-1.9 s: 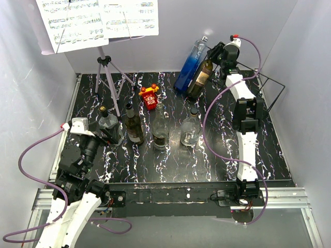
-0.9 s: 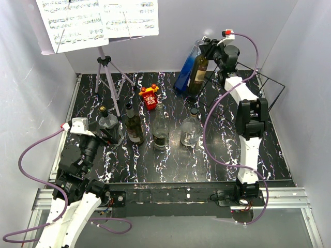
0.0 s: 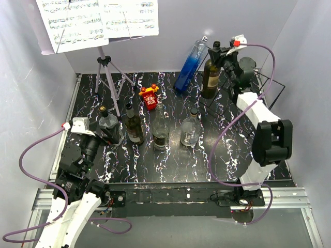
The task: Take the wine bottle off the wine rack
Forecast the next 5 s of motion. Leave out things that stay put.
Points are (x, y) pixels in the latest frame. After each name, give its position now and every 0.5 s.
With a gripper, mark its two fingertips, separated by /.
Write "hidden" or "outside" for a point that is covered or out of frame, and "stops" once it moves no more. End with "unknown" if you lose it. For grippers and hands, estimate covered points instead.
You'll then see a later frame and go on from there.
dark green wine bottle: (211, 75) (223, 97) (221, 120) (220, 127) (219, 131) (198, 149) (162, 153) (139, 151) (133, 153) stops
robot's left gripper: (99, 120)/(118, 121) (98, 120)/(117, 121) (98, 121)/(117, 122) (99, 121)/(118, 122) (99, 121)/(118, 122) (98, 121)/(117, 122) (87, 123)/(107, 122) (83, 124)/(103, 122) stops
robot's right gripper: (210, 48)/(216, 47) (222, 72)/(229, 69) (220, 98)/(227, 95) (221, 103)/(227, 101) (219, 109)/(225, 106) (193, 132)/(197, 127) (145, 138)/(146, 132) (122, 142)/(123, 135) (117, 143)/(118, 137) (115, 143)/(117, 135) (117, 146)/(121, 131)

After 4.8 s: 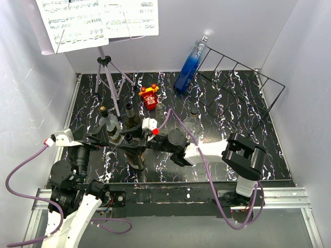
robot's left gripper: (84, 123)/(104, 121) (85, 123)/(104, 121) (85, 123)/(105, 122) (89, 122)/(109, 121) (91, 122)/(110, 121) (92, 121)/(112, 120) (94, 121)/(113, 120) stops
robot's right gripper: (117, 146)/(120, 133) (119, 143)/(124, 126) (128, 127)/(137, 107) (178, 56)/(198, 49) (197, 42)/(212, 44) (196, 51)/(208, 54) (193, 54)/(204, 58) (191, 53)/(202, 57) (190, 52)/(202, 56) (189, 51)/(201, 55) (189, 50)/(201, 54)

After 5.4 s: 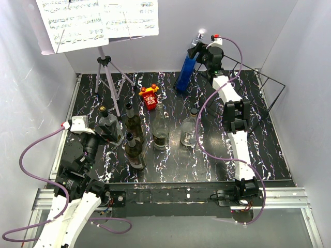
tall blue glass bottle: (188, 65) (189, 66) (190, 66) (190, 66) (190, 67) (189, 68) (189, 73) (192, 78) (197, 81) (204, 91) (210, 99)
robot's right gripper: (190, 50)/(201, 53) (192, 50)/(202, 53) (192, 51)/(202, 52) (193, 53)/(202, 53) (192, 54)/(201, 53) (191, 55)/(200, 53) (190, 61)/(199, 58) (191, 68)/(200, 63) (195, 72)/(206, 66) (201, 83)/(213, 76) (206, 94)/(219, 87)

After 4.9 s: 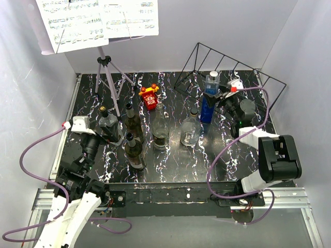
tall blue glass bottle: (209, 98) (213, 102) (213, 102) (214, 102) (214, 102) (214, 102) (214, 104) (224, 132) (202, 146) (182, 150) (177, 147)
robot's right gripper: (205, 91)/(218, 84) (209, 97)/(223, 90) (209, 97)/(223, 90) (210, 93)/(226, 87) (216, 78)/(233, 72) (212, 83)/(224, 79) (215, 85)/(223, 83) (223, 111)/(231, 109) (194, 133)/(200, 126) (166, 131)/(170, 124) (166, 130)/(171, 123)

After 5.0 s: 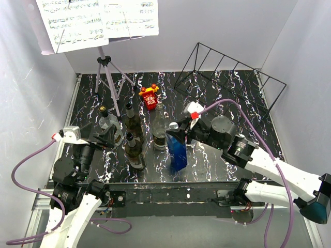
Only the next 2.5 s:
robot's left gripper: (93, 121)/(112, 122) (93, 121)/(112, 122) (94, 121)/(113, 123) (99, 125)/(116, 132) (99, 135)/(115, 143) (100, 135)/(115, 143)
robot's right gripper: (166, 130)/(171, 123) (166, 131)/(173, 121) (173, 123)/(185, 110) (212, 125)/(230, 123) (228, 135)/(245, 135) (226, 137)/(243, 136)

